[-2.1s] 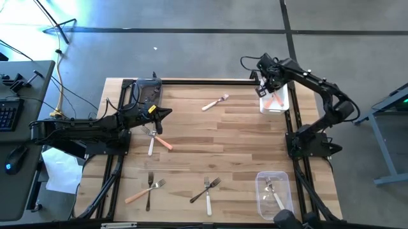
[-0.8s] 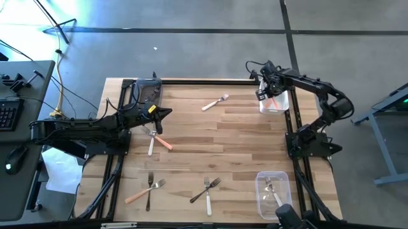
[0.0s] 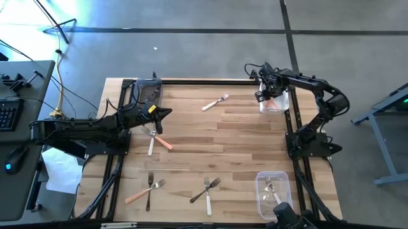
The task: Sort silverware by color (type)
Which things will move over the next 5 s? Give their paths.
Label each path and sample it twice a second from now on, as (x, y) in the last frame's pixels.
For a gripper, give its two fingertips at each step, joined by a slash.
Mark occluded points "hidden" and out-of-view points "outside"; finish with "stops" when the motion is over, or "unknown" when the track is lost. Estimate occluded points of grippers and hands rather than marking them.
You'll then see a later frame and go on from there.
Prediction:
robot's left gripper: (172, 110)/(172, 110) (172, 110)/(172, 110) (173, 112)/(173, 112) (173, 126)/(173, 126) (175, 145)/(175, 145) (186, 165)/(186, 165) (158, 179)/(158, 179) (144, 185)/(145, 191) (174, 177)/(174, 182) (191, 179)/(192, 187) (200, 186)/(202, 195)
robot's right gripper: (267, 98)/(272, 96) (275, 97)/(275, 96) (261, 99)/(261, 99) (236, 106)/(236, 106) (234, 115)/(234, 115) (234, 124)/(234, 124) (231, 127)/(231, 127) (231, 127)/(231, 127) (230, 131)/(230, 131) (233, 137)/(233, 137) (236, 141)/(236, 141)

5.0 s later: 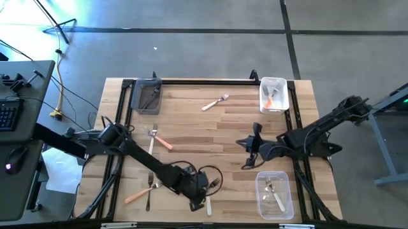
black fork: (205, 190) (205, 190) (205, 190) (206, 190) (205, 189) (203, 188) hidden hidden hidden (149, 100) (149, 99)
robot's left gripper: (200, 186)/(202, 195) (202, 187)/(205, 195) (203, 185)/(205, 192) (202, 187)/(205, 193) (201, 188)/(201, 190) (196, 185)/(196, 185) (190, 172)/(190, 172) (170, 125)/(170, 125) (147, 93)/(147, 93) (150, 92)/(150, 92) (151, 93)/(151, 93)

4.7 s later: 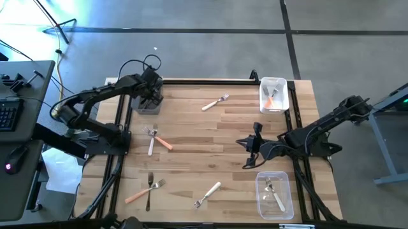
robot's left gripper: (150, 93)/(150, 93) (151, 93)/(151, 93) (147, 89)/(151, 91) (162, 92)/(163, 93) (187, 110)/(187, 110) (214, 121)/(214, 121) (204, 125)/(204, 125) (199, 114)/(199, 114) (205, 105)/(206, 110) (201, 104)/(203, 109) (197, 108)/(198, 110)
robot's right gripper: (236, 141)/(236, 141) (236, 141)/(236, 141) (236, 142)/(236, 142) (236, 142)/(236, 142) (234, 135)/(234, 135) (234, 126)/(234, 126) (227, 143)/(227, 143) (220, 146)/(220, 146) (220, 135)/(220, 135) (220, 133)/(220, 133) (222, 113)/(222, 113)

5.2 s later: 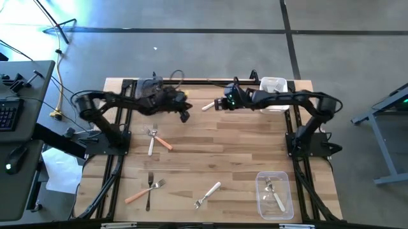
white-handled fork: (215, 102) (215, 102) (216, 104) (220, 108) (225, 111) stops
robot's left gripper: (192, 106)/(192, 106) (187, 106)/(187, 106) (186, 108)/(186, 108) (186, 108)/(186, 108) (186, 108)/(186, 109) stops

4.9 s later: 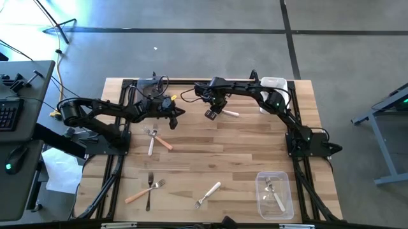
white-handled fork: (225, 112) (225, 112) (225, 113) (225, 115) (227, 118) (233, 149) (256, 191) (270, 199) stops
robot's right gripper: (219, 112)/(220, 110) (219, 112)/(220, 110) (218, 113)/(219, 111) (220, 113)/(220, 113) (221, 113)/(221, 113) (225, 140)/(225, 140) (253, 179)/(253, 179) (269, 191)/(269, 191) (267, 191)/(267, 191) (267, 194)/(268, 194) (268, 190)/(272, 188)

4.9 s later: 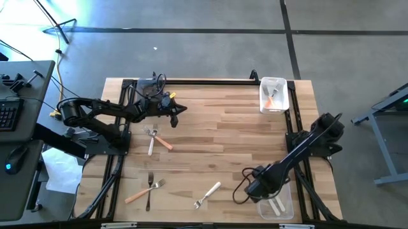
orange-handled fork: (157, 138) (157, 138) (157, 138) (157, 138) (157, 138) (157, 138) hidden hidden hidden hidden (213, 129)
robot's left gripper: (187, 108)/(187, 108) (187, 110)/(187, 110) (181, 118)/(181, 118) (163, 132)/(163, 132) (158, 134)/(157, 139) (162, 137)/(159, 143) (162, 140)/(159, 144) (162, 139)/(162, 140) (184, 127)/(184, 128) (213, 128)/(212, 129) (218, 132)/(217, 133)
robot's right gripper: (267, 194)/(271, 192) (257, 156)/(257, 156) (232, 138)/(232, 138) (223, 121)/(223, 121) (223, 121)/(223, 121) (223, 122)/(223, 122) (223, 122)/(223, 122) (223, 122)/(223, 122) (228, 123)/(228, 123) (243, 123)/(243, 123) (246, 124)/(246, 124)

